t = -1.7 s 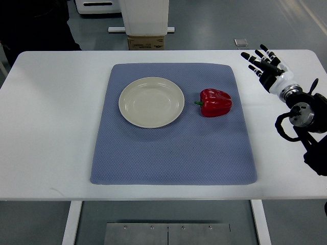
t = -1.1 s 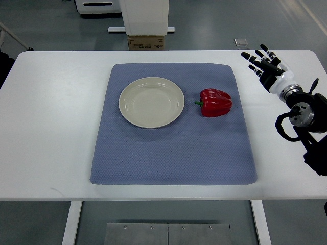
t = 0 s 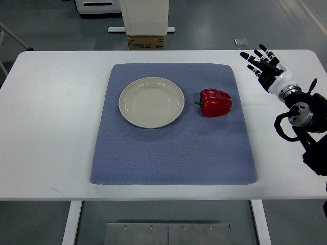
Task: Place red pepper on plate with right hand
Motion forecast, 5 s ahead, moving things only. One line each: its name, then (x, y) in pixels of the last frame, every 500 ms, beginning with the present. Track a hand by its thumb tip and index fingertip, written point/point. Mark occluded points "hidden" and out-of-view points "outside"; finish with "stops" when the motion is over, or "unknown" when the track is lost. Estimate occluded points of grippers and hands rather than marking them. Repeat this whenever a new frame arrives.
right robot hand: (241, 54)/(260, 45) (241, 55)/(260, 47) (240, 56)/(258, 47) (235, 57)/(252, 46) (230, 57)/(246, 43) (221, 64)/(235, 39) (207, 85)/(212, 47) (201, 103)/(194, 61) (205, 114)/(193, 73) (210, 117)/(197, 80) (213, 117)/(201, 84)

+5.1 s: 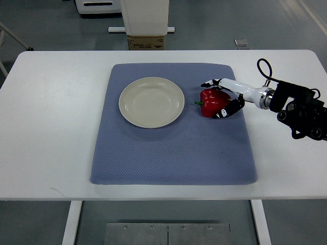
red bell pepper: (215, 103) (214, 103) (212, 92) (208, 81) (175, 81) (143, 93) (153, 95) (161, 96) (159, 92) (158, 94) (157, 98)
right robot hand: (214, 117)/(201, 85) (212, 116)/(200, 88) (209, 104)/(199, 77) (203, 93)/(194, 66) (171, 95)/(160, 66) (139, 105)/(129, 77) (148, 106)/(141, 79) (155, 107)/(151, 81) (153, 103)/(149, 76) (152, 96)/(151, 65) (151, 89)/(156, 52)

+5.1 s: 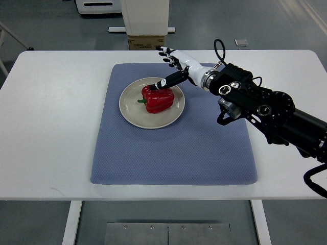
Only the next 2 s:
right robot hand: (151, 87)/(157, 48) (184, 68)/(200, 40) (214, 56)/(235, 38) (228, 53)/(251, 40) (228, 57)/(251, 47)

